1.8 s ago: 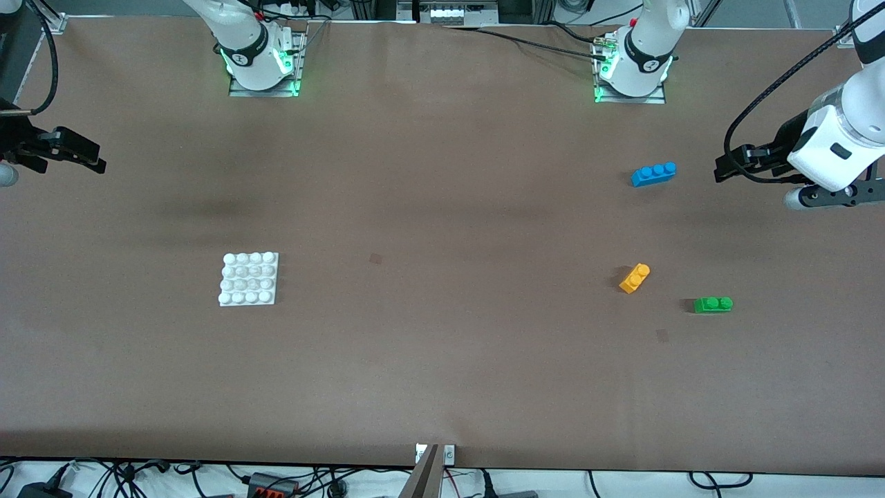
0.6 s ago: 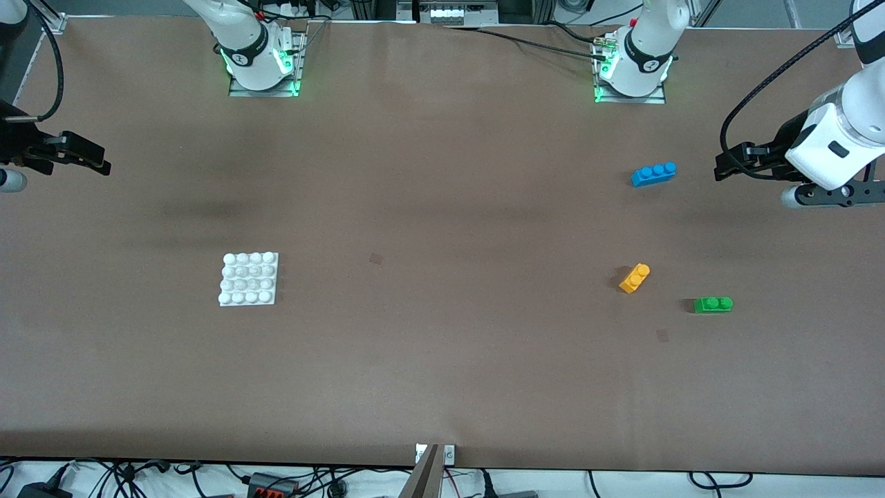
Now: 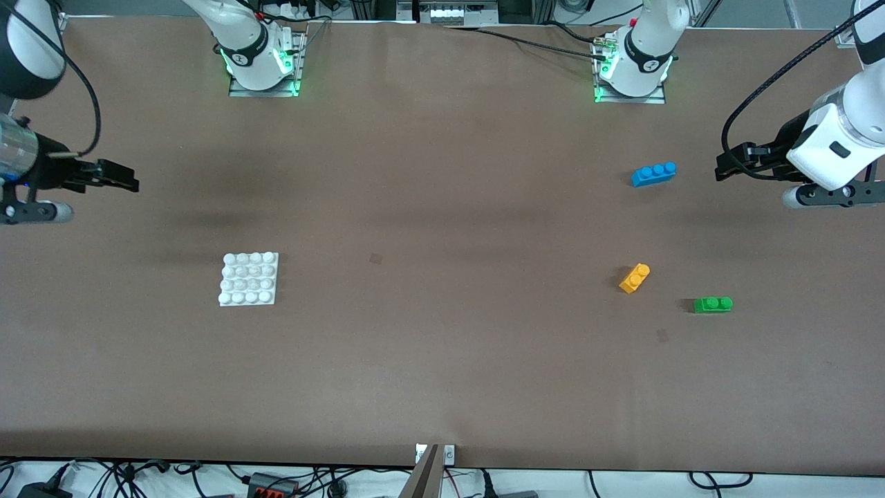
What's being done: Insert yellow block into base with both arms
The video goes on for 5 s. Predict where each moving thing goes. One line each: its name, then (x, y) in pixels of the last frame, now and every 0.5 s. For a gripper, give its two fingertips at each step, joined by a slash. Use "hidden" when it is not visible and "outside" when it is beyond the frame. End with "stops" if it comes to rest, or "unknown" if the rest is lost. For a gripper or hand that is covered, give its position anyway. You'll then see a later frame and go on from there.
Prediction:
white studded base: (249, 278) (249, 278) (249, 278) (249, 278) (249, 278) (249, 278) (261, 277) (280, 276) (296, 275) (343, 272) (395, 267)
robot's left gripper: (718, 176)/(770, 173) (719, 176)/(772, 173) (723, 176)/(775, 174) (723, 177)/(775, 174) (723, 177)/(775, 175) (723, 177)/(775, 175) (723, 177)/(775, 175) (716, 183)/(766, 184) (682, 212)/(722, 234) (653, 239)/(680, 272) (640, 249)/(667, 278)
robot's right gripper: (87, 188)/(135, 187) (151, 234)/(192, 231) (203, 256)/(240, 257) (224, 269)/(259, 270) (229, 273)/(256, 274) (230, 273)/(255, 274) (236, 275)/(261, 275) (247, 276)/(267, 275) (280, 271)/(300, 270) (335, 266)/(355, 267) (393, 259)/(412, 261)

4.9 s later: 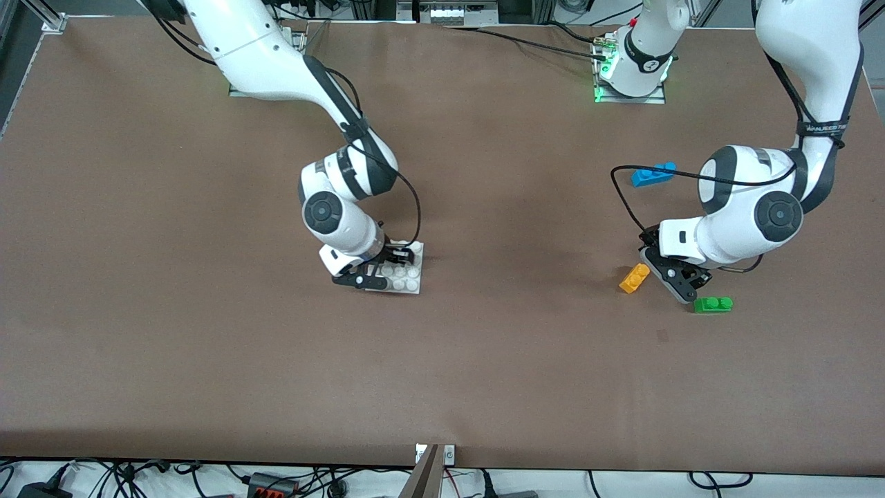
white studded base: (394, 267) (397, 266) (399, 265) (401, 263) (416, 261) (431, 259) (440, 257) (450, 255) stops
robot's left gripper: (642, 249)/(669, 279) (636, 252)/(663, 281) (630, 257)/(656, 285) (626, 261)/(652, 289) (626, 261)/(652, 289) (626, 261)/(652, 289) (627, 264)/(648, 287) stops
robot's right gripper: (384, 261)/(403, 263) (394, 260)/(413, 261) (394, 260)/(413, 261) (396, 261)/(416, 263) (398, 261)/(417, 262) (429, 256)/(448, 257) (441, 252)/(461, 253) (448, 249)/(469, 249) (439, 245)/(476, 244) (353, 251)/(395, 255) (226, 234)/(270, 236)

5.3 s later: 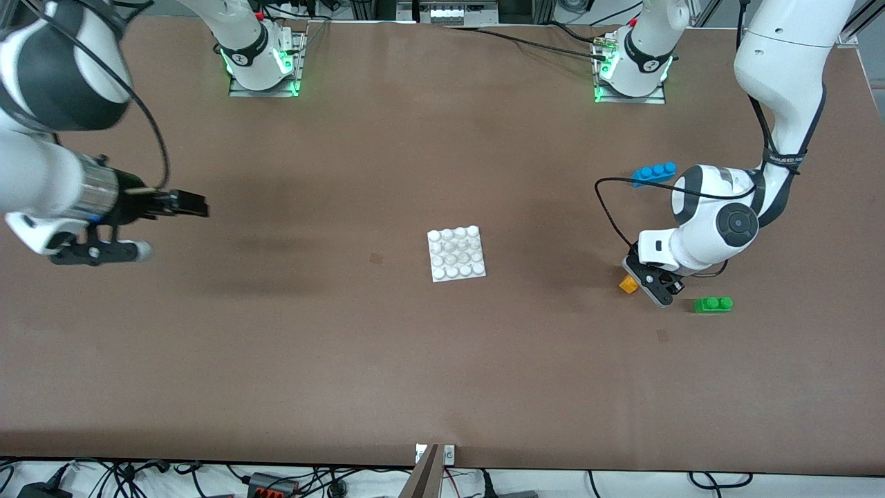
yellow block: (635, 278) (635, 280) (632, 281) (597, 260) (577, 249) hidden (467, 231) (463, 237) (462, 247) stops
robot's left gripper: (630, 269)/(644, 284) (632, 273)/(642, 284) (634, 275)/(643, 286) (614, 257)/(623, 269) (548, 226)/(556, 237) (483, 211)/(491, 222) (462, 221)/(470, 232) (458, 232)/(466, 243) (462, 236)/(468, 248) (460, 236)/(465, 248) (452, 232)/(457, 245)
robot's right gripper: (155, 213)/(203, 211) (81, 180)/(135, 175) (65, 179)/(119, 173) (39, 173)/(93, 174) (31, 170)/(86, 171) (49, 167)/(104, 166) stops

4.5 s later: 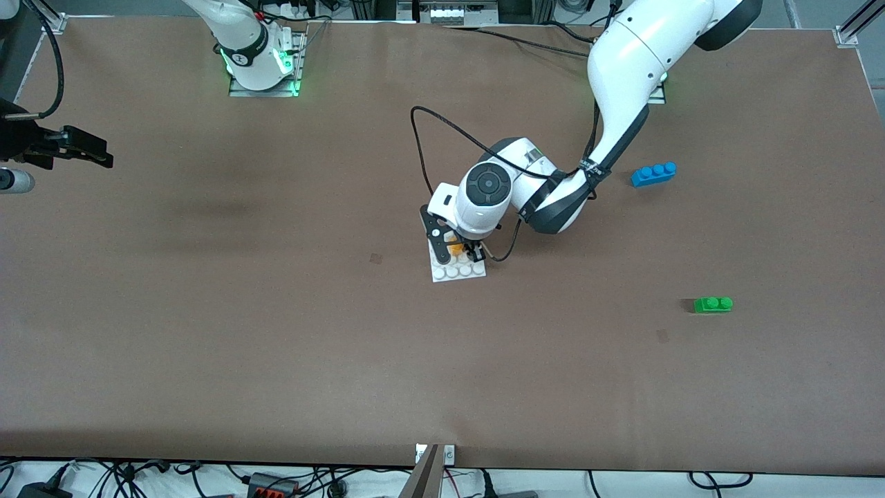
robot's left gripper: (460, 235)/(465, 248) (452, 232)/(456, 244) (451, 232)/(455, 245) (453, 234)/(457, 246) (453, 234)/(457, 247) (456, 235)/(459, 248) (456, 234)/(459, 246) (459, 222)/(468, 253) (478, 228)/(493, 264) (531, 234)/(553, 270) (598, 236)/(622, 272)
robot's right gripper: (54, 164)/(109, 163) (55, 164)/(109, 163) (56, 163)/(110, 161) (62, 162)/(116, 160) (64, 161)/(117, 158) (66, 159)/(119, 156) (66, 156)/(118, 154) (69, 157)/(121, 154) (83, 158)/(134, 153) stops

